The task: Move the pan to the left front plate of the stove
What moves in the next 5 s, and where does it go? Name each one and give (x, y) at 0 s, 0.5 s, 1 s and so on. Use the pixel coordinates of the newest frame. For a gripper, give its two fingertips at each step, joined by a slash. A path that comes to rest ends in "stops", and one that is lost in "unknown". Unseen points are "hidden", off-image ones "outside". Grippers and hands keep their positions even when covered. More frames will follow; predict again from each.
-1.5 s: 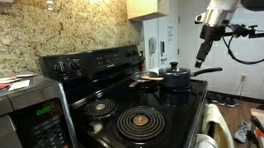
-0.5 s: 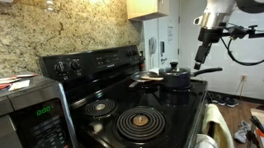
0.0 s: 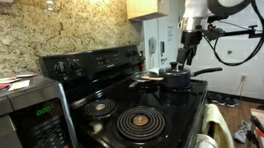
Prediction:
gripper: (188, 65)/(181, 70) (167, 72)/(155, 77) (152, 75)/(138, 78) (150, 76)/(136, 78) (147, 77)/(132, 77) (146, 83)/(131, 82) (142, 88)/(129, 85) (141, 88)/(132, 86) (138, 88)/(135, 87) (136, 89)/(135, 89) (138, 91)/(130, 89)

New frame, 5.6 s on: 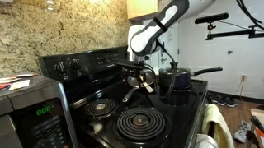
frying pan: (140, 81) (140, 81) (140, 81) (140, 81) (140, 81) (140, 81) (143, 81) (143, 81) (134, 83) (127, 85) (121, 89)
slotted wooden spoon: (145, 83) (145, 83) (145, 83) (145, 83) (145, 84) (145, 84) (147, 85) (146, 85) (140, 85) (135, 88) (130, 89)
gripper: (139, 88)/(126, 85) (140, 89)/(127, 86) (141, 89)/(128, 86) (139, 86)/(126, 83) (141, 88)/(129, 86) (141, 91)/(130, 89) (139, 94)/(134, 93) (137, 95)/(134, 94) (133, 94)/(129, 93) (127, 96)/(123, 96) (127, 97)/(122, 98)

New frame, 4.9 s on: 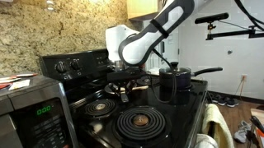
frying pan: (120, 89) (125, 89) (129, 88) (129, 91) (133, 96) (142, 103) (146, 109) (148, 115) (152, 118) (153, 118) (153, 116)
slotted wooden spoon: (130, 89) (134, 88) (136, 86) (134, 90) (136, 95) (144, 101) (148, 106) (149, 111) (152, 114) (152, 115) (152, 112)
gripper: (126, 97)/(121, 97) (137, 96)/(133, 97) (146, 88)/(143, 89) (147, 92)/(144, 94) (154, 95)/(152, 98) (170, 101)/(168, 104) (180, 104)/(179, 107) (183, 109)/(184, 112) (188, 112)/(191, 115) (188, 112)/(191, 115) (186, 109)/(189, 113)

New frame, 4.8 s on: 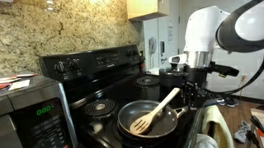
frying pan: (153, 118) (153, 112) (152, 113) (151, 114) (151, 116) (152, 119) (151, 119) (148, 117) (146, 116) stops
slotted wooden spoon: (152, 114) (153, 109) (152, 110) (151, 111) (151, 112) (151, 116) (150, 116) (147, 115) (145, 113) stops
gripper: (187, 111)/(190, 115) (186, 107)/(189, 110) (185, 105)/(187, 109) (184, 106)/(187, 109) (184, 106)/(187, 110) (183, 107)/(187, 111) (182, 108)/(186, 111) (178, 106)/(181, 109) (176, 105)/(179, 108) (175, 104)/(178, 107) (170, 98)/(179, 106)

